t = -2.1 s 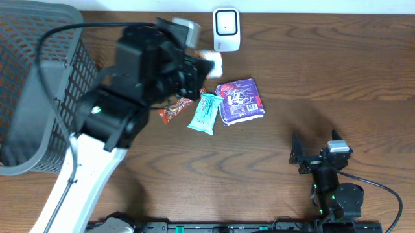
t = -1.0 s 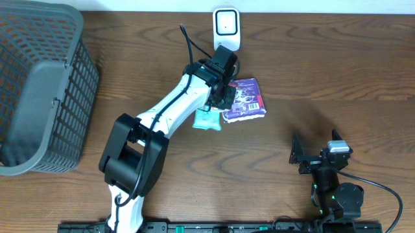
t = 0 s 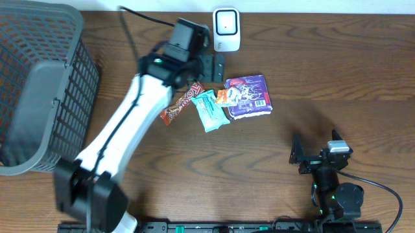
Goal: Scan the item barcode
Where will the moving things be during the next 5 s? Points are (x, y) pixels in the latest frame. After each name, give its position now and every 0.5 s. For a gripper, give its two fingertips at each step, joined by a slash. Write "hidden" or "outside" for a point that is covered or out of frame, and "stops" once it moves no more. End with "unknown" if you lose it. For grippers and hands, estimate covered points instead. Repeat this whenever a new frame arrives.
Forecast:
purple and red pack: (248, 96) (248, 96) (248, 96) (248, 96) (248, 96) (248, 96) (248, 96) (248, 96) (248, 97) (249, 97) (266, 97)
left gripper: (222, 59)/(221, 78) (195, 68)/(195, 87) (170, 76)/(171, 95) stops
right gripper: (295, 133)/(335, 130) (295, 133)/(335, 130) (295, 133)/(335, 130) (297, 132)/(335, 129) (280, 142)/(301, 132) (280, 135)/(296, 133) (279, 112)/(285, 125) (270, 88)/(274, 92) (264, 72)/(267, 75) (255, 83)/(257, 86) (271, 84)/(274, 87)

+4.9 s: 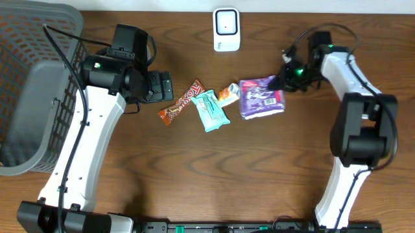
small orange packet: (228, 95) (233, 97) (236, 100) (233, 100) stops
purple and red pack: (261, 97) (284, 98) (295, 98) (272, 97) (268, 96) (268, 96) (262, 79) (251, 43) (233, 17) (234, 14) (283, 39)
right gripper: (269, 84)/(272, 87) (280, 85)/(283, 88) (285, 79)/(290, 78) (278, 55)/(281, 40) (296, 72)/(303, 74) (279, 90)/(283, 93) (269, 83)/(273, 86) (259, 49)/(262, 53) (239, 24)/(241, 31) (240, 21)/(242, 28) (287, 37)/(290, 42)

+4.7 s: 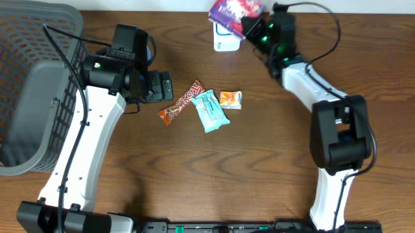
purple and red pack: (235, 14) (307, 52) (366, 83) (375, 88) stops
right gripper: (242, 21)/(244, 28) (310, 45)/(313, 50) (361, 63)/(366, 67) (329, 66)/(338, 71) (251, 84)/(258, 83) (220, 95)/(225, 81) (215, 100)/(221, 85) (213, 104)/(219, 89) (219, 100)/(226, 97) (224, 97)/(233, 104) (225, 99)/(234, 106)

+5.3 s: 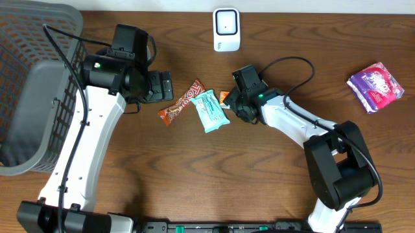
small orange packet: (231, 100) (230, 99) (231, 98) (231, 97) (230, 96) (230, 96) (226, 97) (220, 98) (222, 91) (231, 71) (226, 70)
right gripper: (224, 101)/(232, 107) (229, 95)/(237, 106) (239, 85)/(248, 95) (234, 90)/(242, 98) (229, 95)/(236, 101) (229, 98)/(233, 102) (227, 99)/(230, 102) (220, 100)/(223, 103) (223, 93)/(224, 96) (231, 74)/(233, 77) (226, 73)/(228, 76)

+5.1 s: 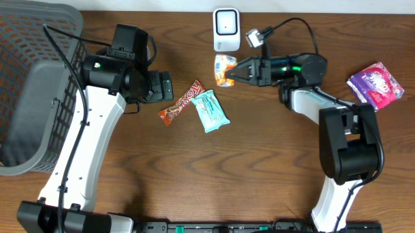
small orange packet: (225, 70) (219, 74) (235, 59) (237, 60) (243, 65) hidden hidden hidden hidden hidden hidden
right gripper: (225, 72)/(227, 76) (219, 77)/(220, 80) (235, 61)/(237, 65) (235, 62)/(238, 65) (241, 68)/(244, 70) (239, 49)/(242, 52) (234, 26)/(238, 27) (229, 6)/(233, 7) (222, 3)/(227, 4) (246, 7)/(250, 8) (318, 30)/(322, 32)

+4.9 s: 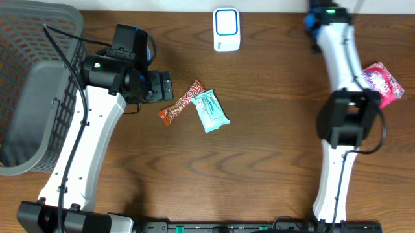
small orange packet: hidden (351, 73) (375, 95) (374, 91) stops
purple and red pack: (375, 88) (375, 89) (407, 113) stops
teal packet: (210, 111) (210, 111) (210, 111) (210, 111) (210, 111) (210, 111) (212, 110) (225, 109) (239, 106) (253, 104) (259, 103)
right gripper: (311, 21)/(315, 23) (344, 67)/(350, 69) (368, 89)/(373, 91) (334, 36)/(344, 23) (226, 70)/(235, 71) (210, 96)/(222, 100) (212, 104)/(224, 107) (227, 107)/(231, 107) (231, 103)/(241, 102) (236, 98)/(250, 98) (238, 100)/(255, 100)

